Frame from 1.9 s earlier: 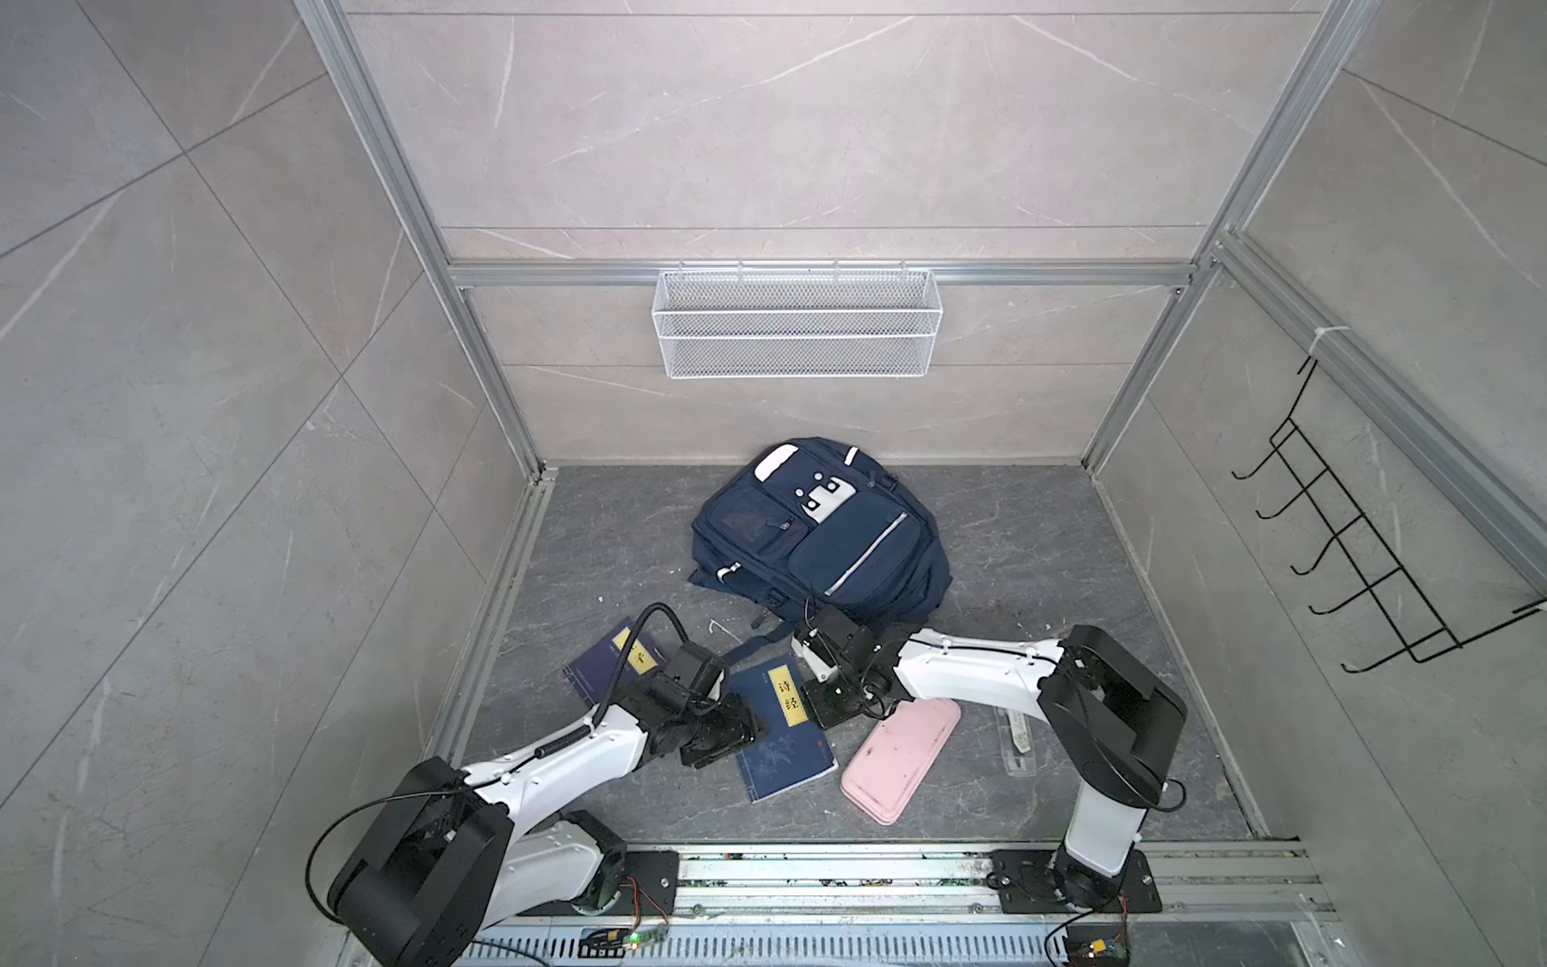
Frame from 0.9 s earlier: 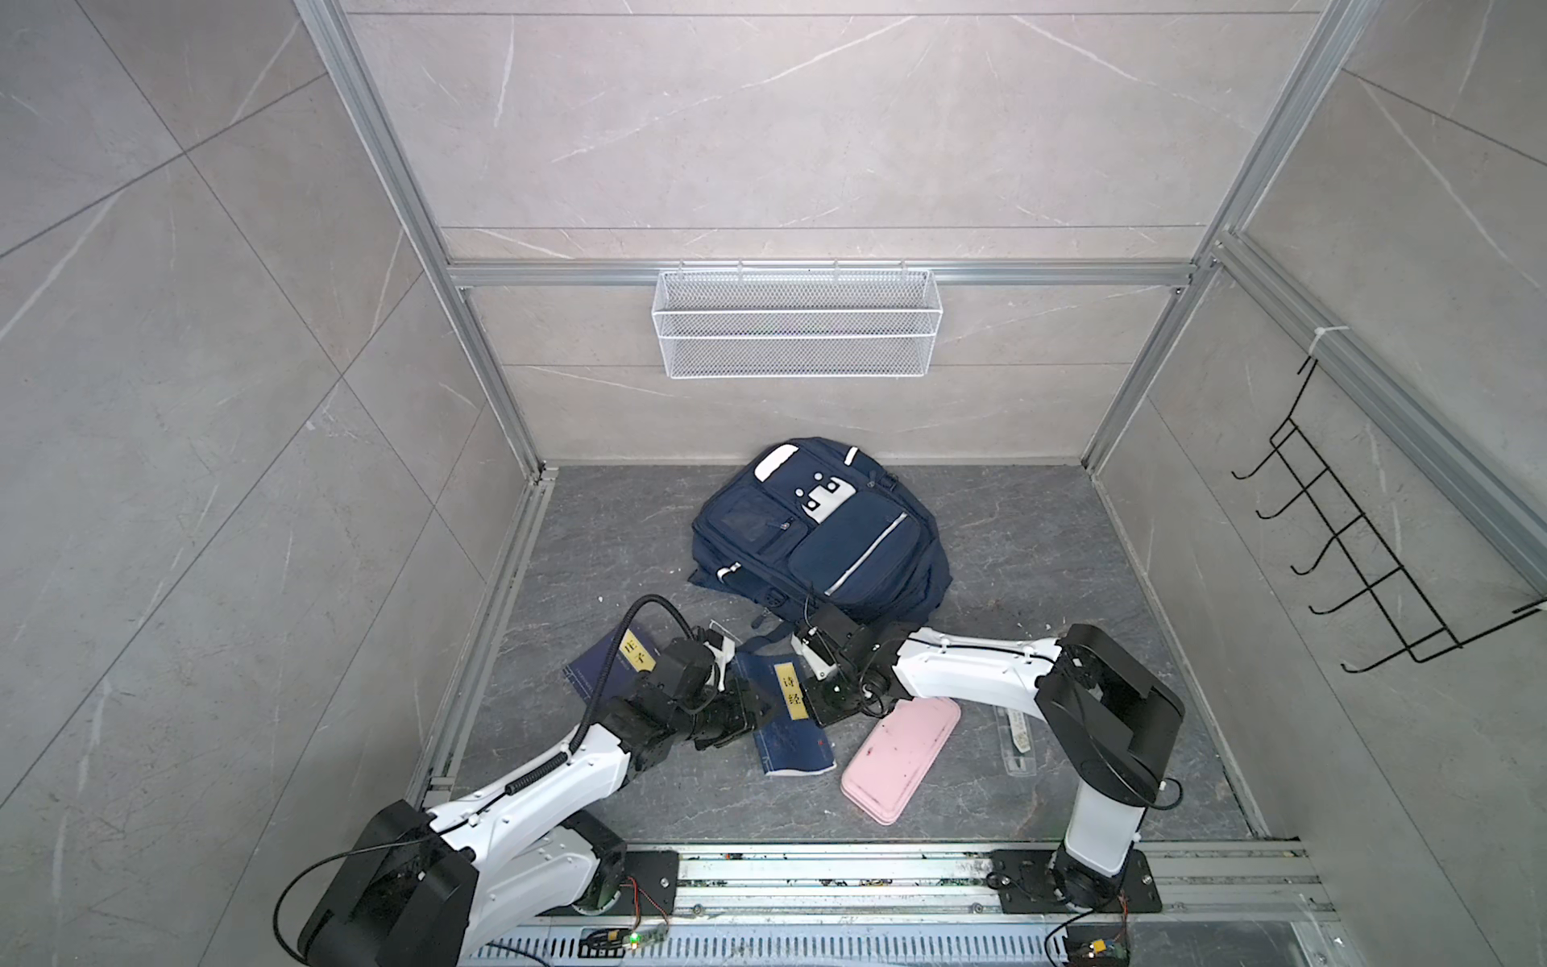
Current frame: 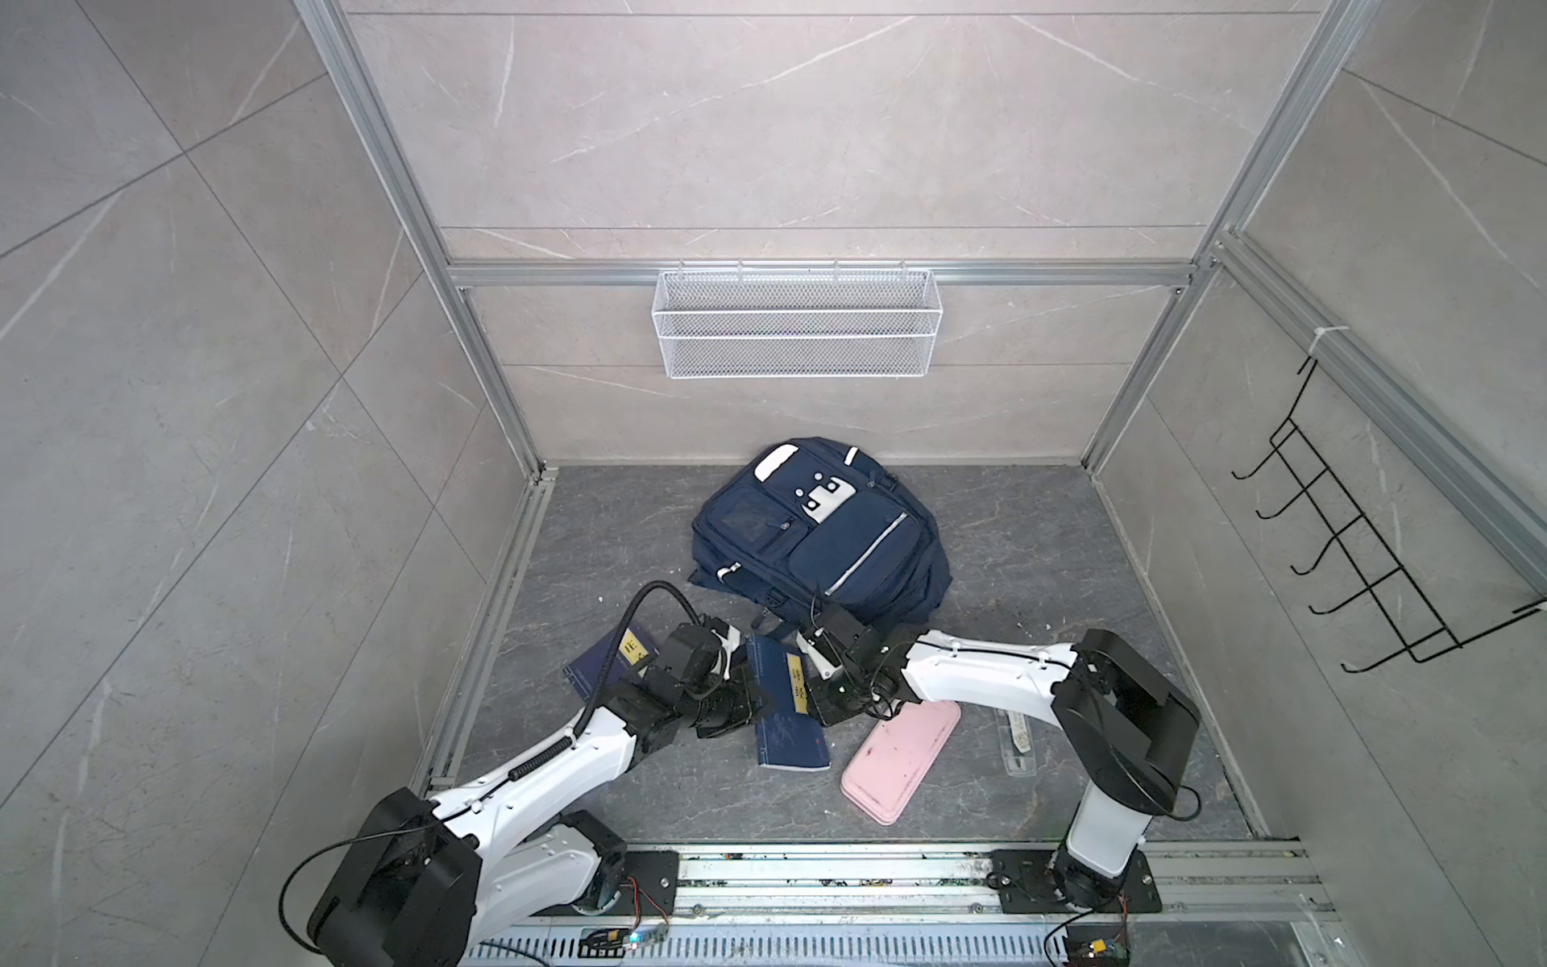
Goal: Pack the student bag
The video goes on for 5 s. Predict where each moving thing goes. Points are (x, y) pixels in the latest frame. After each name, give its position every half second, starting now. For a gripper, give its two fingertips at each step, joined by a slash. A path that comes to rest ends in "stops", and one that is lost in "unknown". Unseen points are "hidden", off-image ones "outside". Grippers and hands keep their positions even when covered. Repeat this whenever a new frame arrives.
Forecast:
blue book with yellow label: (788, 706) (800, 657) (821, 641) (833, 629) (833, 621) (830, 622) (853, 620) (908, 609) (963, 599) (985, 602) (992, 603)
robot's left gripper: (771, 705)/(774, 703) (779, 659)/(782, 658) (796, 644)/(798, 644) (811, 629)/(812, 628) (805, 621)/(806, 620) (801, 625)/(803, 624) (794, 630)/(805, 622) (779, 595)/(799, 587) (814, 580)/(842, 584) (848, 586)/(869, 599) (850, 592)/(869, 607)
robot's right gripper: (809, 712)/(824, 706) (825, 651)/(856, 647) (846, 624)/(868, 624) (849, 618)/(852, 625) (851, 616)/(848, 623) (849, 620)/(849, 622) (858, 618)/(858, 619) (934, 585)/(937, 588) (979, 592)/(982, 595) (999, 605)/(1003, 608) (1002, 602)/(1006, 605)

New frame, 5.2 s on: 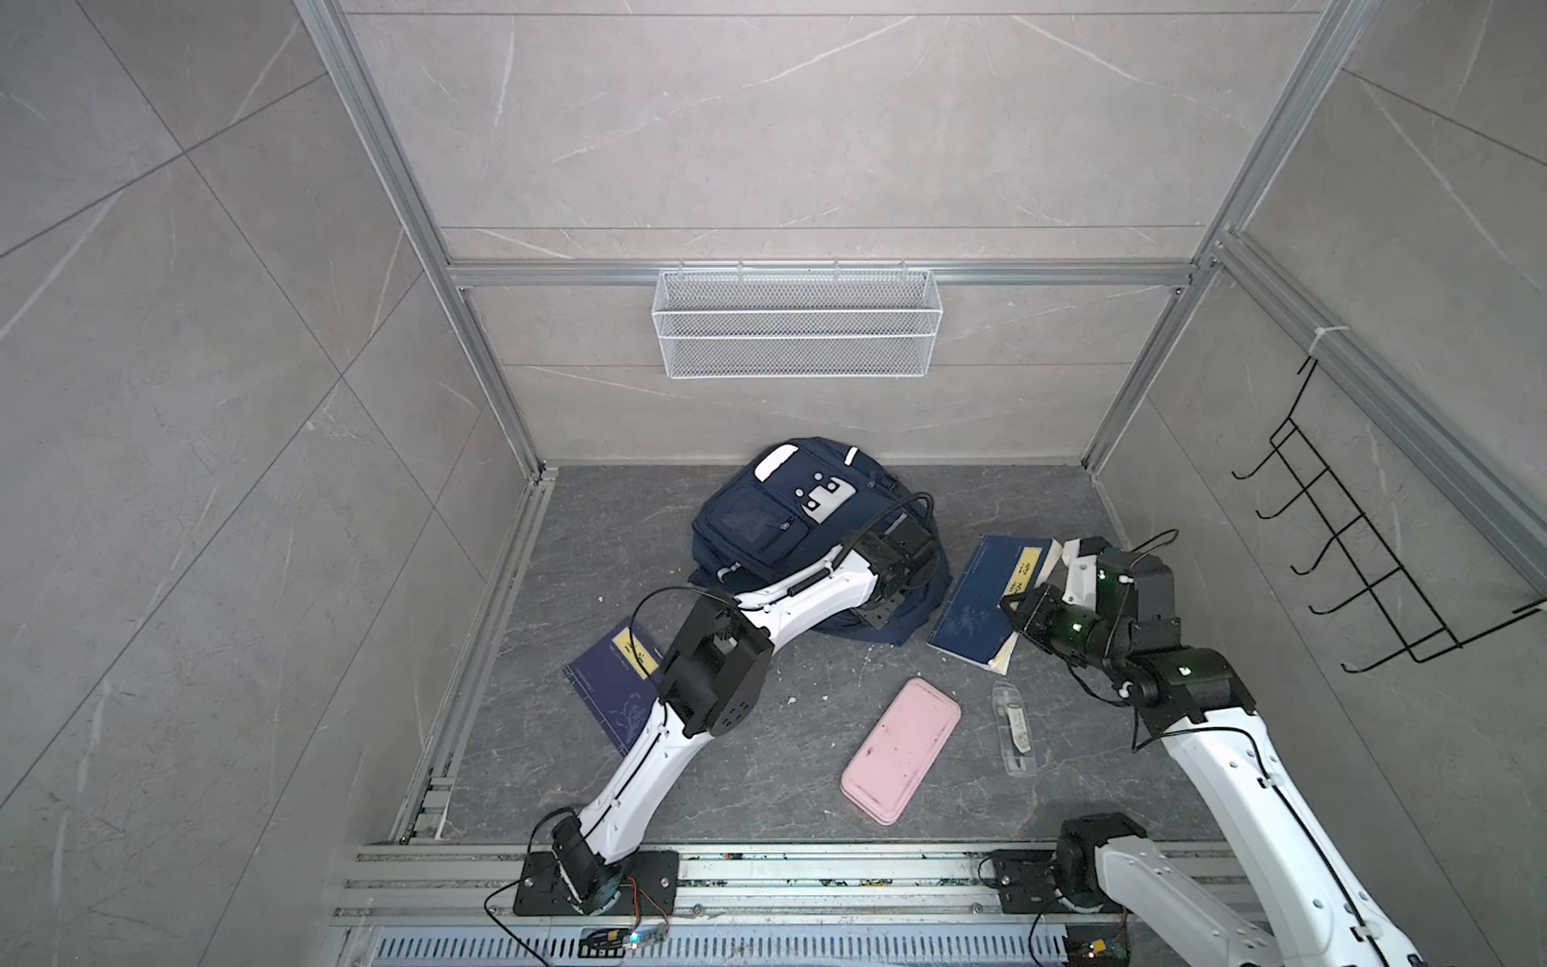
blue book with yellow label: (993, 602) (993, 604) (981, 606) (953, 589) (906, 570) hidden hidden hidden hidden hidden hidden
robot's left gripper: (849, 594)/(868, 610) (854, 599)/(855, 600) (863, 557)/(864, 558) (852, 517)/(853, 518) (853, 507)/(855, 507) (855, 508)/(857, 509) (856, 511)/(858, 512) (853, 511)/(855, 512) (855, 517)/(857, 517) (876, 546)/(877, 547) (886, 577)/(912, 586)
robot's right gripper: (1003, 602)/(1007, 605) (1003, 604)/(1007, 607) (990, 607)/(994, 609) (968, 588)/(971, 591) (932, 557)/(934, 561) (866, 537)/(868, 541) (835, 528)/(837, 531) (835, 532)/(854, 555) (892, 552)/(919, 575) (936, 590)/(964, 609) (949, 604)/(980, 622)

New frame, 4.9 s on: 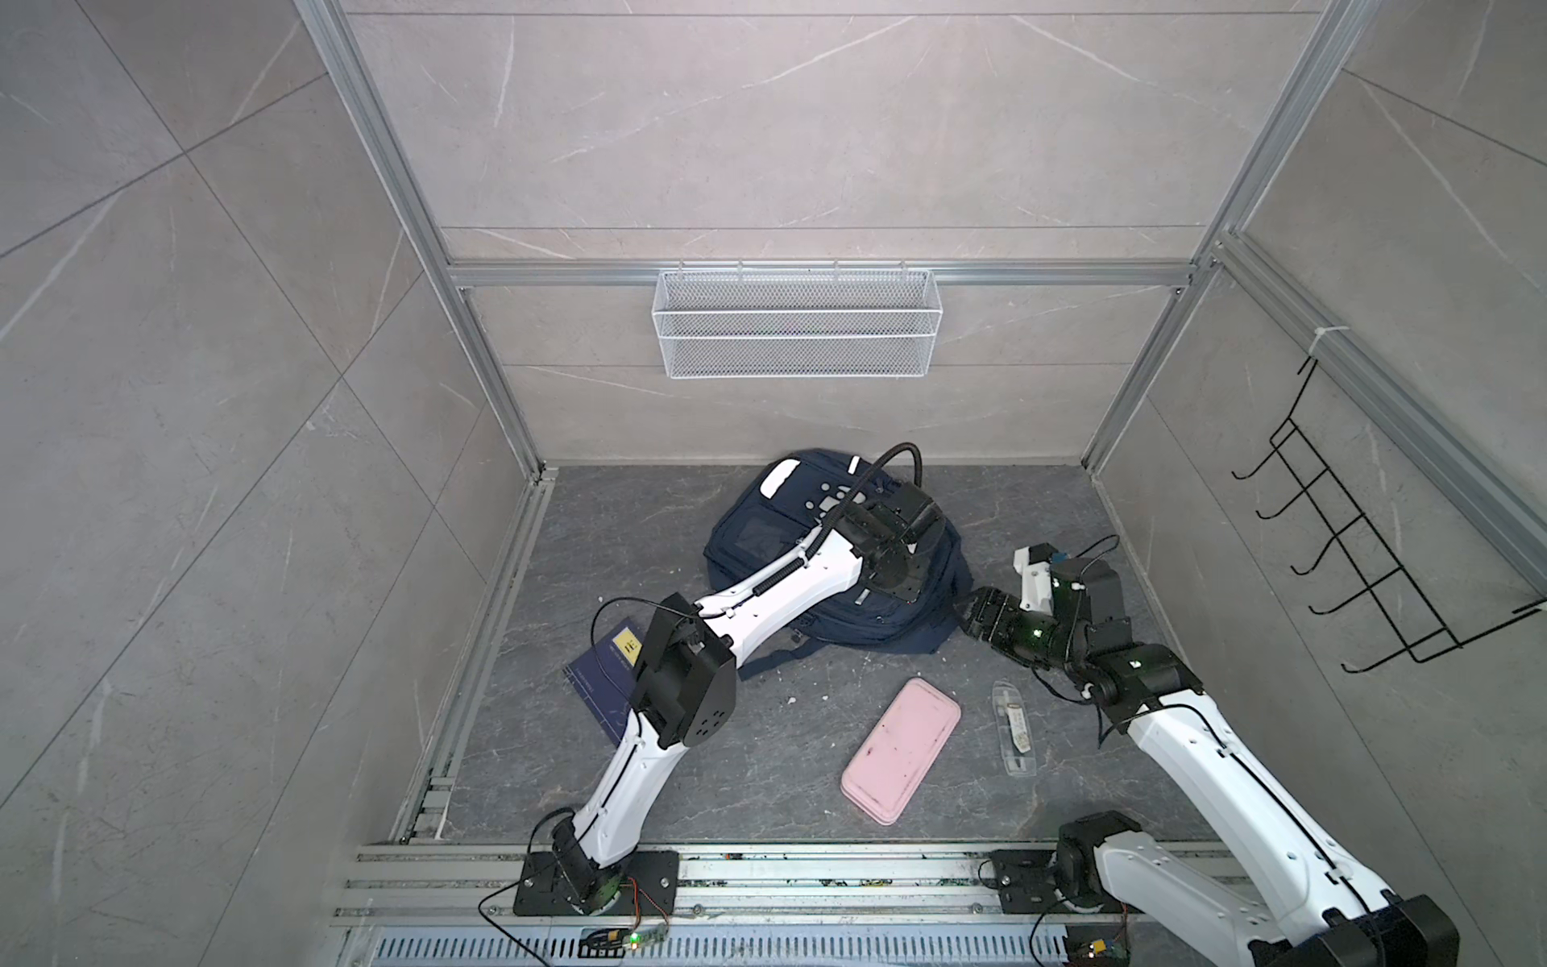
purple book with yellow label: (631, 687) (631, 687) (631, 687) (631, 687) (631, 687) (631, 687) (631, 687) (631, 687) (633, 685) (647, 684) (674, 676)
robot's left gripper: (888, 578)/(910, 585) (798, 564)/(832, 569) (660, 642)/(695, 629) (604, 712)/(631, 683) (591, 705)/(610, 673) (602, 710)/(621, 680) (606, 710)/(627, 681) (583, 722)/(607, 691) (587, 729)/(611, 699) (608, 708)/(628, 680) (641, 687)/(660, 663)
robot's right gripper: (949, 605)/(980, 623) (925, 602)/(957, 617) (865, 609)/(898, 616) (790, 636)/(826, 632) (730, 640)/(766, 631) (671, 644)/(707, 633) (647, 652)/(681, 642) (657, 663)/(676, 656) (658, 664)/(673, 658) (667, 668)/(680, 662) (707, 669)/(720, 664)

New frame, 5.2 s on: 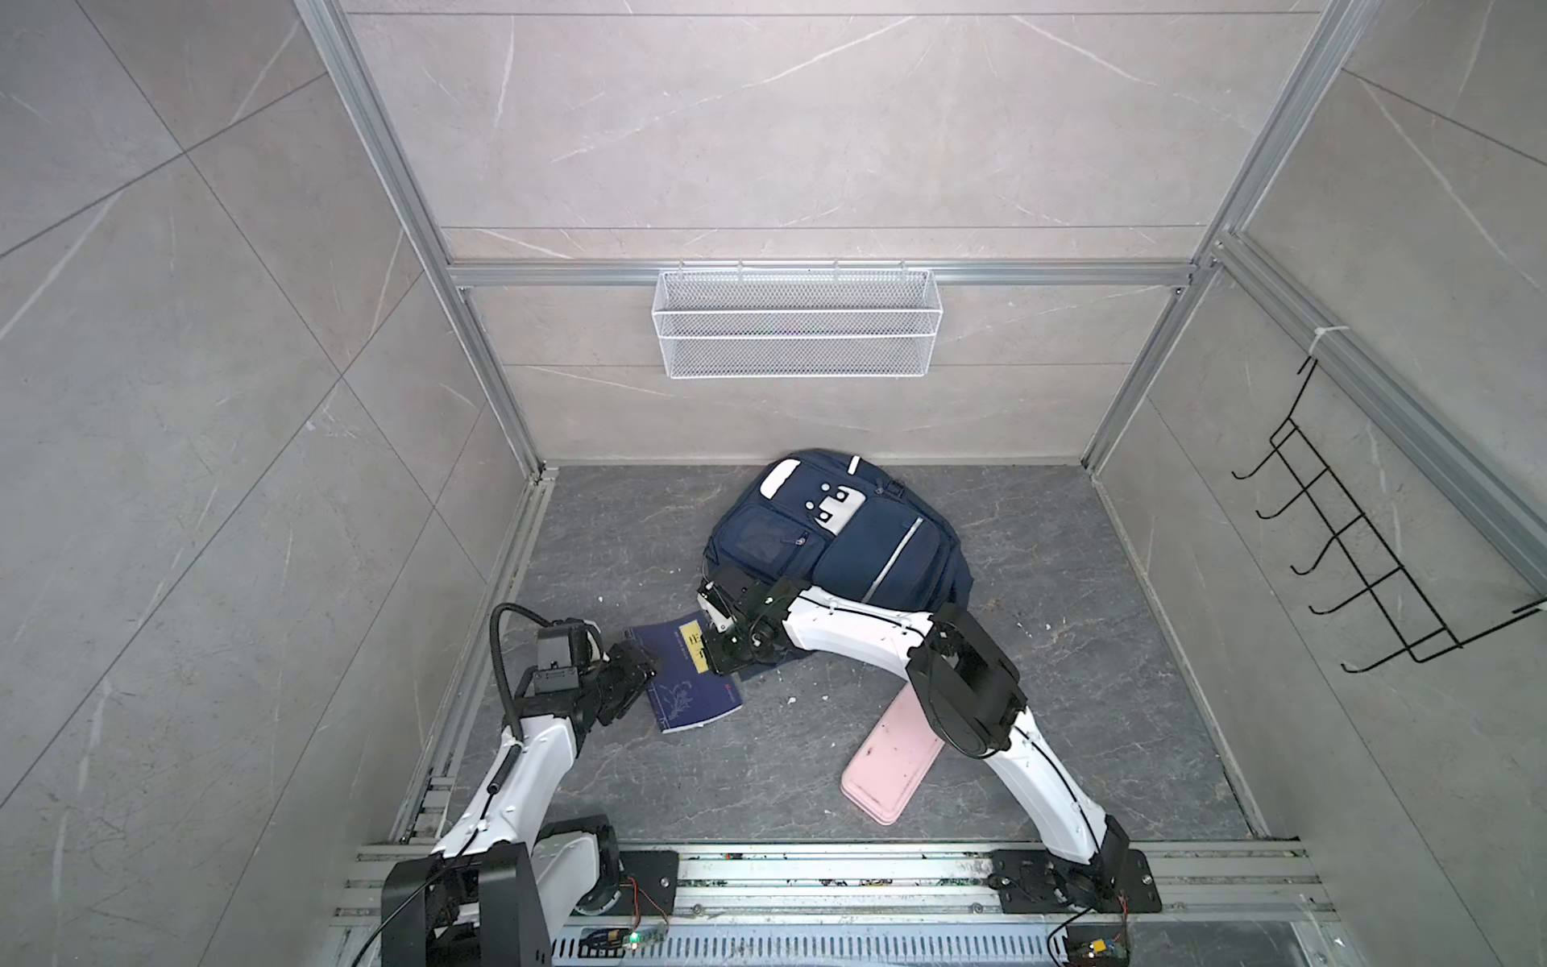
purple book with yellow label: (684, 672) (686, 667) (688, 665) (687, 657) (686, 639) (709, 598) (767, 588) (788, 578) (789, 571) (803, 573) (853, 558)
robot's left gripper: (644, 680)/(663, 657) (650, 673)/(668, 653) (664, 675)/(676, 662) (668, 674)/(671, 671) (666, 640)/(669, 637) (684, 603)/(686, 601) (743, 595)/(744, 593) (761, 581)/(762, 580) (762, 578)/(763, 577) stops
robot's right gripper: (709, 667)/(722, 663) (711, 666)/(724, 661) (711, 665)/(724, 661) (711, 665)/(725, 661) (724, 662)/(751, 656) (775, 593)/(811, 593) (789, 603)/(816, 607) (810, 575)/(818, 588) (812, 573)/(814, 580) (814, 577)/(816, 581) (857, 566)/(857, 568)

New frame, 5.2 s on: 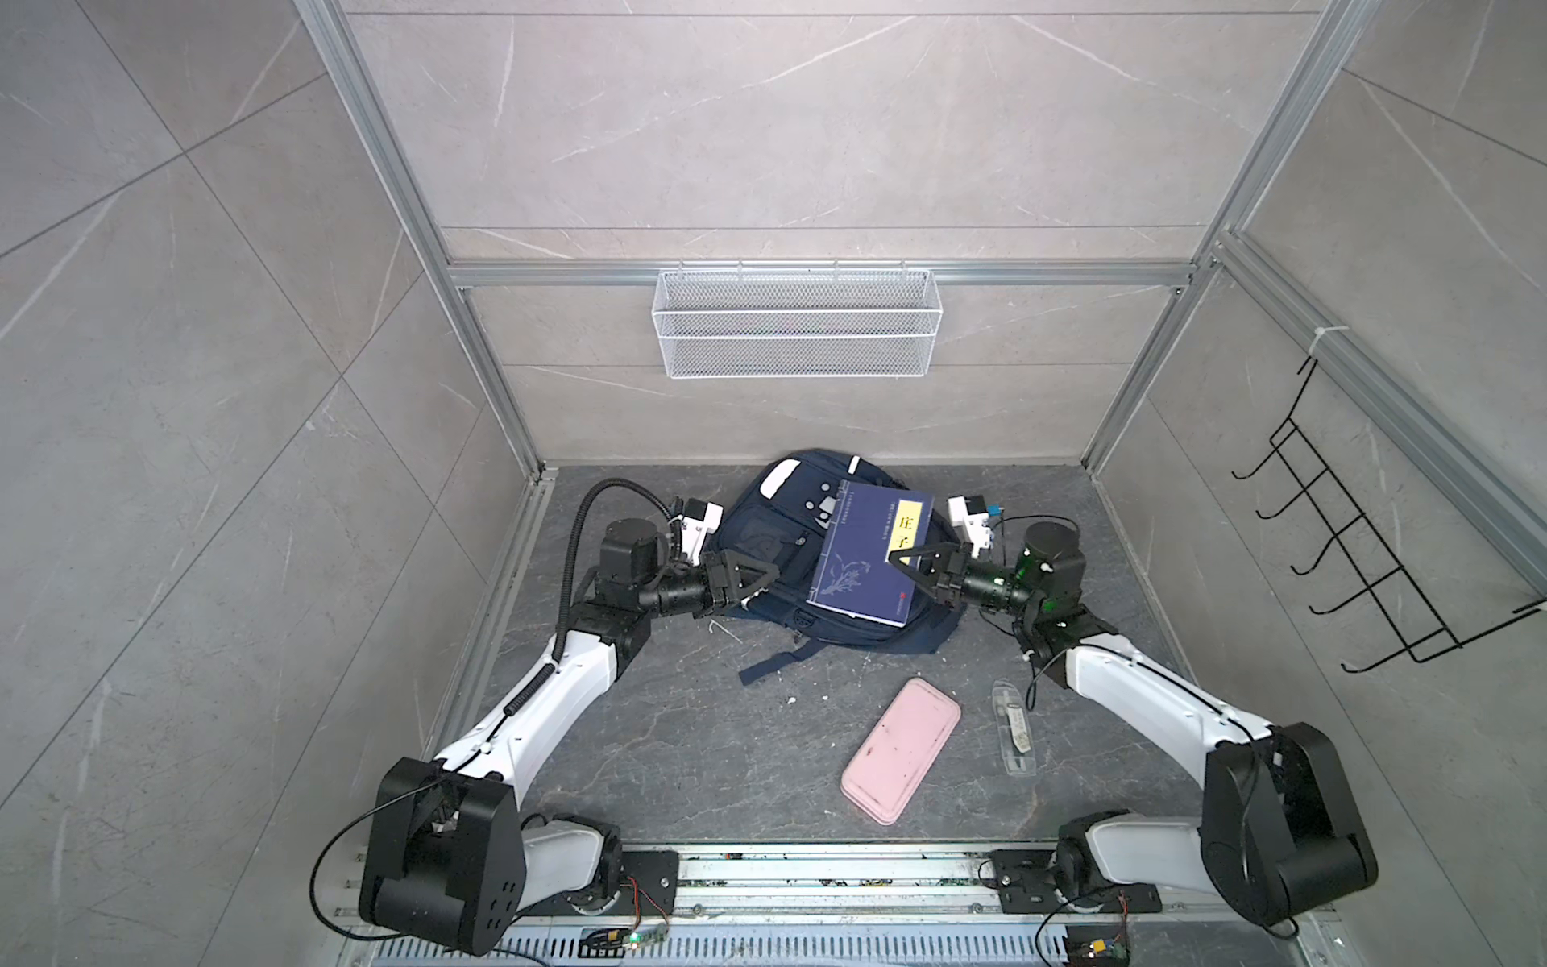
purple book with yellow label: (870, 554) (957, 558) (975, 574) (993, 590) (1000, 597) (998, 597) (972, 586) (924, 564) hidden hidden hidden
robot's left gripper: (766, 580)/(776, 573) (821, 576)/(840, 574) (875, 581)/(899, 592) (878, 594)/(901, 613) (888, 607)/(889, 608) (884, 552)/(885, 553) (859, 520)/(861, 521) stops
robot's right gripper: (888, 557)/(889, 560) (975, 564)/(977, 568) (1007, 595)/(1011, 599) (1013, 600)/(1016, 603) (1012, 600)/(1016, 603) (1010, 600)/(1014, 603) (988, 590)/(990, 594) (925, 571)/(927, 574) (879, 542)/(881, 546) (840, 544)/(842, 549) (840, 546)/(855, 568)

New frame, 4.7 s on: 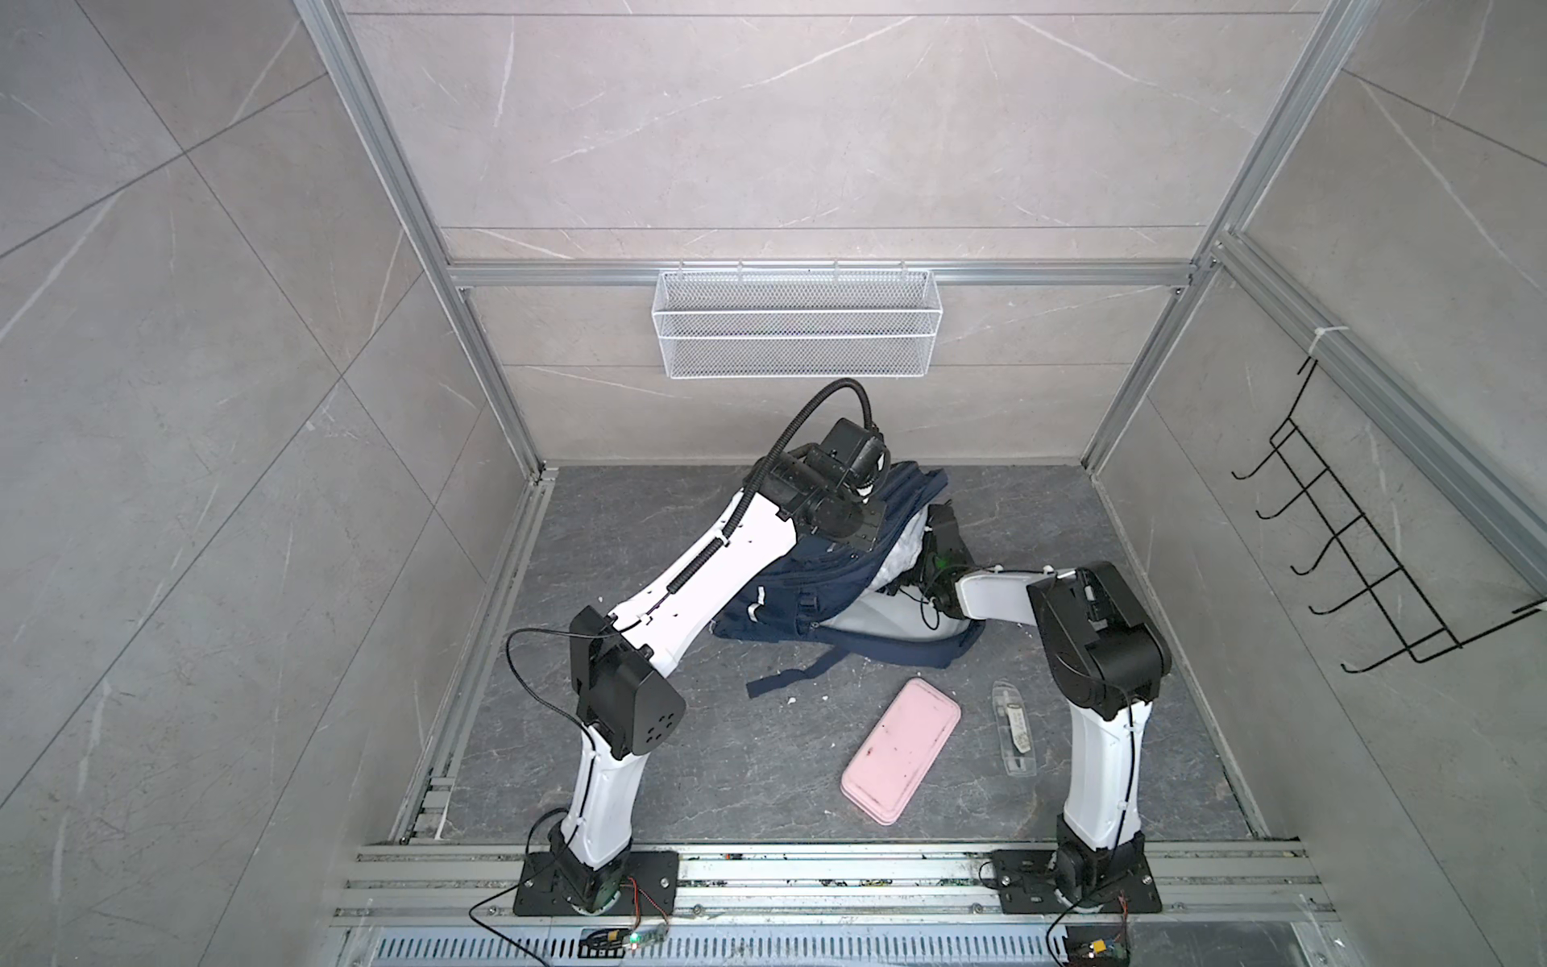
robot's left gripper: (862, 526)/(863, 527) (863, 526)/(864, 527) (868, 538)/(870, 539) (890, 567)/(892, 567) (894, 582)/(918, 590) (775, 585)/(804, 585) (723, 627)/(750, 614) (741, 624)/(765, 609) (750, 614)/(761, 607) (738, 615)/(739, 614) (725, 635)/(725, 635)
robot's right gripper: (837, 544)/(847, 562) (846, 548)/(864, 569) (895, 577)/(917, 595) (953, 596)/(982, 611) (952, 611)/(981, 625) (918, 624)/(948, 633) (859, 648)/(890, 653) (849, 659)/(878, 667) (850, 664)/(879, 672) (844, 653)/(875, 659) (835, 634)/(865, 638)

